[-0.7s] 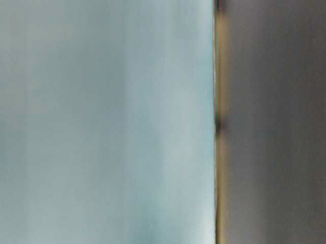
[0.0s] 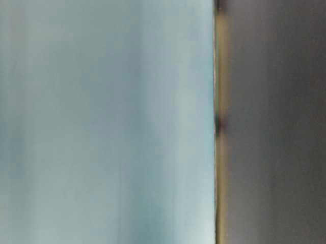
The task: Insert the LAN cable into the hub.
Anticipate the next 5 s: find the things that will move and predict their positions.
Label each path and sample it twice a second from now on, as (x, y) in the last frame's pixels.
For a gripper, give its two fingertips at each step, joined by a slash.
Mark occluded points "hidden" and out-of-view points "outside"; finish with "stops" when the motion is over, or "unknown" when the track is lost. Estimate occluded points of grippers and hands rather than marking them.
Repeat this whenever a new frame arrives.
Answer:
grey USB hub: hidden hidden hidden hidden hidden (317, 213) (295, 213) (274, 212) (274, 212) (269, 208) (261, 198)
left gripper: outside outside outside outside outside outside outside (253, 241)/(273, 243) (253, 241)/(273, 243) (249, 234)/(269, 241) (244, 220)/(264, 235)
right gripper: outside outside (227, 14)/(235, 6) (229, 12)/(237, 3) (228, 11)/(237, 3) (250, 13)/(260, 4) (283, 48)/(296, 40) (315, 82)/(325, 75) (325, 83)/(325, 78) (316, 94)/(319, 90) (297, 120)/(305, 114)

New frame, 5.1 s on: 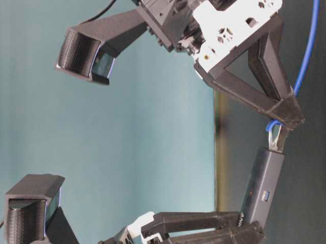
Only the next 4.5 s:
grey USB hub: (260, 196) (263, 195) (269, 194) (265, 189) (261, 185) (251, 184) (250, 184) (255, 186) (260, 187) (263, 188)
blue LAN cable: (298, 84) (306, 85) (307, 83) (307, 88) (307, 91) (300, 77) (297, 75) (283, 79) (270, 83) (261, 86)
left gripper: (243, 218)/(264, 233) (245, 216)/(266, 232) (252, 213)/(273, 229) (250, 203)/(269, 217) (246, 193)/(264, 205) (239, 190)/(256, 200) (238, 186)/(257, 196) (245, 185)/(264, 195) (251, 185)/(271, 195) (255, 185)/(276, 195)
right gripper: (293, 126)/(303, 120) (301, 125)/(311, 120) (304, 122)/(313, 118) (306, 119)/(316, 114) (307, 117)/(317, 111) (293, 117)/(303, 112) (288, 116)/(299, 111) (283, 110)/(298, 107) (278, 104)/(296, 103) (275, 100)/(295, 100)

